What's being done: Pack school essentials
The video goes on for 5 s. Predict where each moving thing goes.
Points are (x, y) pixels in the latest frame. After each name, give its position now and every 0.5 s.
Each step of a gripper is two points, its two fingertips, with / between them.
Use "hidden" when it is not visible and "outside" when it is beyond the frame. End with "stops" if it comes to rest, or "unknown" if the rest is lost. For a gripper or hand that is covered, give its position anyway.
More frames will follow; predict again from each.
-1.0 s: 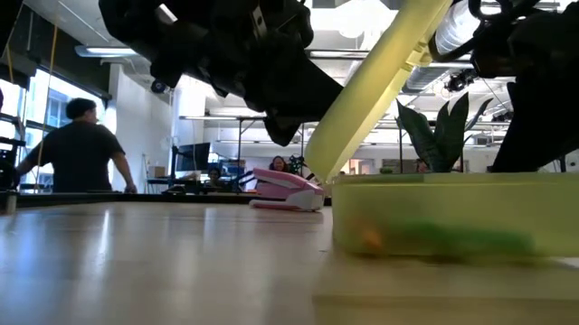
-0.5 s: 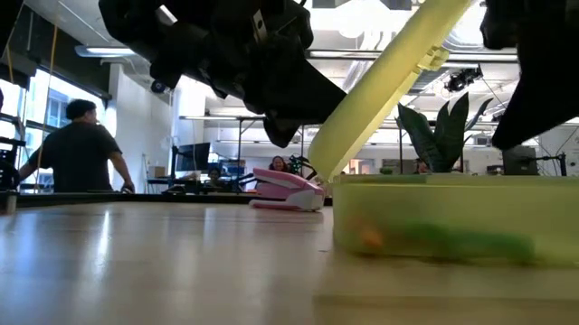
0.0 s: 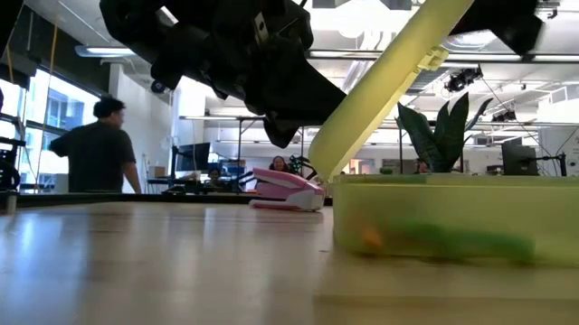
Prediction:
yellow-green translucent lunch box: (441, 179) (441, 179) (451, 184) (458, 191) (458, 196) (458, 202) (456, 203) (453, 203) stops
robot's left gripper: (357, 123)/(358, 118) (357, 123)/(358, 118) (357, 119)/(357, 114) (330, 66)/(330, 59) outside outside outside outside (171, 3)/outside (140, 35)/(135, 29) (135, 76)/(130, 71)
robot's right gripper: (437, 36)/(438, 40) (374, 46)/(374, 50) (417, 94)/(417, 98) (439, 148)/(440, 150) (447, 174)/(448, 175) (449, 182)/(450, 183) (439, 178)/(439, 179) (394, 98)/(394, 99) outside outside/(416, 0) (479, 18)/(475, 21)

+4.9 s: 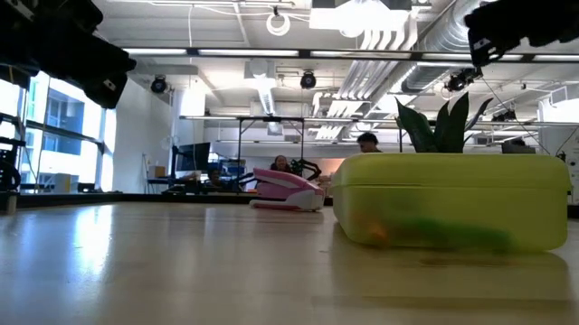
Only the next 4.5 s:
robot's left gripper: (136, 67)/(130, 62) (146, 90)/(143, 87) (159, 102)/(157, 99) (161, 85)/(159, 82) (160, 99)/(159, 96) stops
robot's right gripper: (463, 18)/(460, 21) (484, 35)/(480, 38) (494, 57)/(489, 59) (475, 83)/(472, 84) (458, 93)/(456, 95) (445, 104)/(444, 106) (441, 112)/(440, 113) stops

